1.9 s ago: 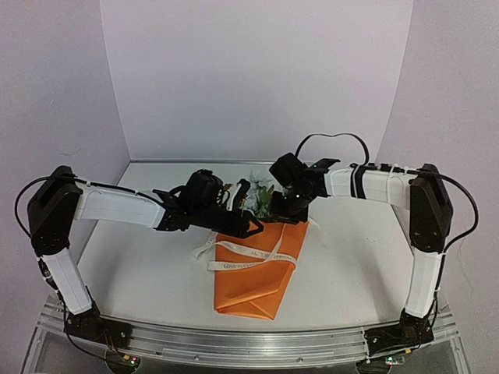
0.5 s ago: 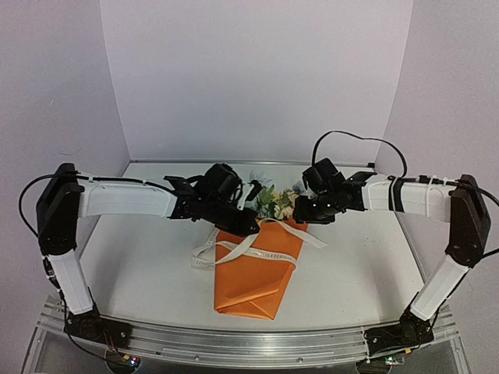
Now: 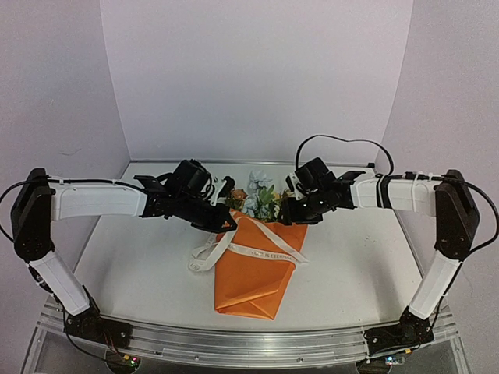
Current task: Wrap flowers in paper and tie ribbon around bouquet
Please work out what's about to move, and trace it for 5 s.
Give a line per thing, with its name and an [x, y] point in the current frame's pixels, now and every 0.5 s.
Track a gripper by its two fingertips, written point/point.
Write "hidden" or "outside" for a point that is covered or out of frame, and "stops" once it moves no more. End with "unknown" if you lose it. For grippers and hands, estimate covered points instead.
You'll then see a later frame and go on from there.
left gripper: [237, 225]/[235, 229] [233, 224]/[231, 228] [232, 223]/[230, 227] [231, 221]/[229, 225] [234, 214]/[233, 218] [242, 211]/[240, 215] [246, 210]/[245, 214] [248, 210]/[246, 214] [250, 220]/[249, 224] [254, 223]/[253, 227] [256, 227]/[254, 231]
right gripper: [278, 221]/[287, 225] [266, 229]/[277, 234] [260, 232]/[268, 236] [263, 229]/[266, 232] [263, 221]/[267, 224] [268, 212]/[271, 215] [272, 212]/[275, 216] [275, 222]/[278, 226] [274, 236]/[277, 240] [276, 242]/[280, 247] [279, 269]/[285, 274]

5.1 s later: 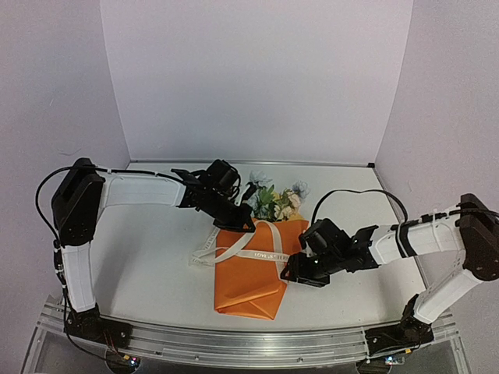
left gripper: [256, 228]/[254, 232] [256, 230]/[255, 233] [257, 231]/[255, 235] [252, 225]/[250, 229] [226, 225]/[222, 230] [226, 227]/[223, 231] [227, 229]/[224, 234] [223, 230]/[221, 233] [216, 222]/[213, 225] [211, 225]/[209, 228] [195, 221]/[193, 224]
right gripper: [280, 276]/[286, 280] [287, 279]/[292, 283] [293, 283]/[297, 286] [304, 282]/[306, 285] [316, 273]/[318, 278] [317, 269]/[319, 274] [315, 268]/[318, 273] [315, 268]/[318, 273] [323, 258]/[326, 263] [329, 258]/[332, 263] [334, 254]/[337, 259]

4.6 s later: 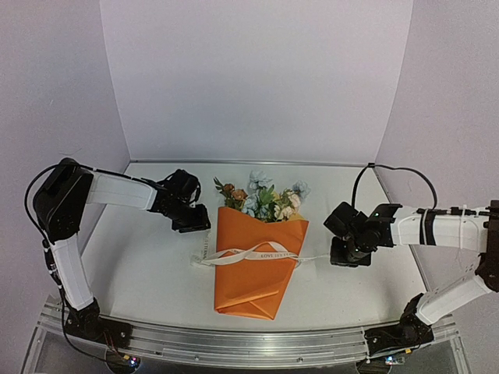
left gripper: [211, 225]/[208, 228] [193, 220]/[191, 223] [176, 215]/[173, 218] [158, 210]/[155, 213] [154, 221]/[151, 224] [149, 232]/[146, 235] [150, 221]/[137, 237] [167, 220]/[154, 241] [181, 223]/[169, 245] [193, 230]/[183, 251] [206, 237]/[197, 257]
right gripper: [330, 258]/[333, 263] [334, 253]/[337, 258] [339, 249]/[342, 253] [343, 244]/[346, 248] [350, 241]/[353, 244] [357, 238]/[360, 241] [357, 228]/[373, 237] [325, 244]/[341, 254] [307, 254]/[321, 264] [302, 258]/[313, 268] [297, 261]/[306, 271]

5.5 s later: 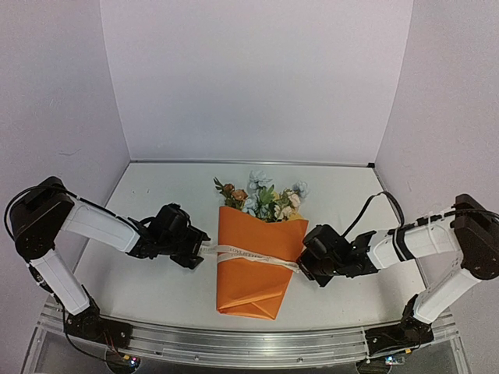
flower bouquet in orange paper: [257, 249] [257, 249] [257, 249] [259, 246] [257, 242] stops
cream printed ribbon: [250, 255] [250, 255] [250, 255] [253, 255] [250, 257] [247, 257] [247, 259] stops
left gripper: [211, 239]/[203, 259] [214, 238]/[208, 256] [218, 243]/[216, 251] [207, 248]/[205, 253] [175, 251]/[174, 255] [150, 251]/[149, 254] [145, 252]/[143, 255] [143, 251]/[141, 254] [142, 255]/[140, 258] [140, 256]/[139, 259] [142, 249]/[140, 252]
right gripper: [296, 261]/[302, 270] [299, 256]/[302, 263] [298, 255]/[301, 261] [306, 249]/[309, 254] [322, 248]/[325, 253] [340, 252]/[342, 255] [349, 256]/[350, 259] [353, 258]/[354, 261] [355, 263]/[356, 266] stops

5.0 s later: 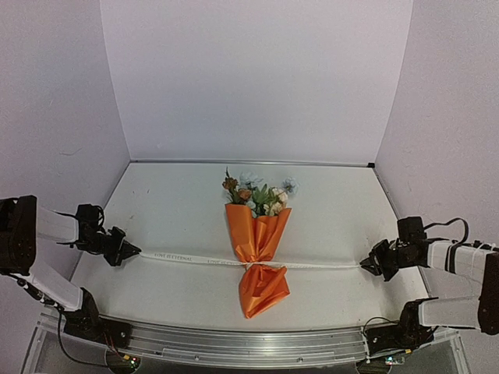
flower bouquet in orange paper: [260, 242] [251, 238] [249, 238] [249, 238] [249, 238] [249, 238] [243, 237] stops
cream printed ribbon: [246, 263] [253, 259] [253, 259] [249, 259] [249, 259] [249, 259] [251, 256] [252, 256] stops
left gripper: [141, 250]/[140, 253] [150, 230]/[148, 233] [150, 214]/[148, 218] [147, 198]/[146, 202] [145, 199]/[145, 202] [143, 199]/[143, 203] [156, 200]/[149, 210] [173, 208]/[169, 214] [202, 220]/[198, 226] [226, 231]/[223, 236] [236, 241]/[235, 245]
right gripper: [359, 263]/[362, 267] [309, 220]/[320, 226] [251, 222]/[264, 228] [184, 237]/[199, 242] [189, 238]/[199, 242] [194, 238]/[199, 242] [215, 231]/[218, 234] [218, 229]/[221, 233] [224, 230]/[226, 235] [230, 231]/[232, 236] [236, 232]/[237, 237]

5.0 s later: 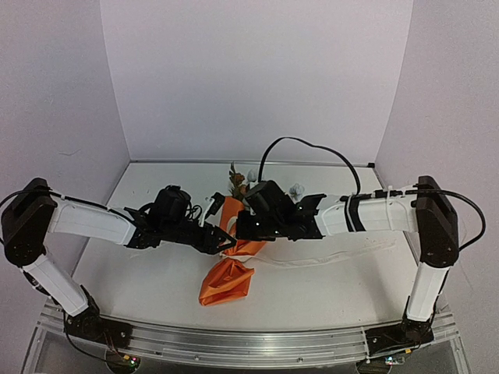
flower bouquet in orange paper: [243, 237] [243, 237] [243, 237] [243, 237] [245, 237] [246, 237] [248, 238] [254, 241] [257, 243] [253, 242] [252, 242]
cream printed ribbon: [256, 256] [256, 256] [256, 256] [256, 256] [257, 256] [259, 256] [261, 255] [261, 247] [260, 240] [250, 244] [249, 247]
left gripper: [236, 241]/[235, 245] [235, 240]/[233, 244] [235, 241]/[234, 244] [236, 239]/[234, 243] [236, 240]/[235, 243] [237, 240]/[235, 244] [238, 240]/[236, 244] [242, 243]/[241, 247] [245, 247]/[243, 251] [240, 245]/[238, 249] [240, 246]/[239, 250]
right gripper: [235, 232]/[237, 237] [237, 232]/[239, 237] [240, 233]/[241, 238] [243, 231]/[246, 239] [274, 239]/[278, 245] [305, 247]/[309, 252] [324, 249]/[329, 253] [284, 218]/[288, 222] [242, 190]/[246, 194] [219, 197]/[222, 200] [216, 217]/[221, 221]

